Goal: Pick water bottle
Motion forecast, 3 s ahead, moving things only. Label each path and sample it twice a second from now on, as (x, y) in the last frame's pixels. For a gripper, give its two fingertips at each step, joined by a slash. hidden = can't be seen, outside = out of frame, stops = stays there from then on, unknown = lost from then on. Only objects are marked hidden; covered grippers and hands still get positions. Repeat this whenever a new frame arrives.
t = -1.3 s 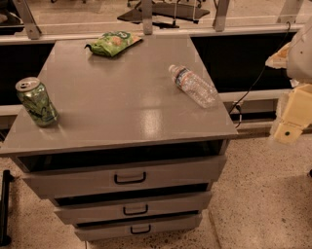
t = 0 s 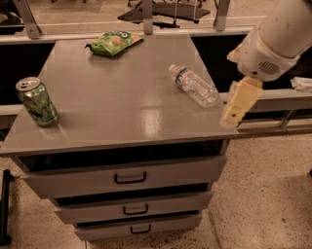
clear plastic water bottle: (195, 86) (195, 86) (195, 86) (196, 85) (196, 83) (191, 77) (184, 64)
robot gripper: (226, 125)/(228, 58) (204, 113)/(213, 59) (182, 102)/(197, 61) (181, 99)/(196, 68) (183, 94)/(193, 77) (181, 87)/(190, 71) (177, 74)/(185, 57)

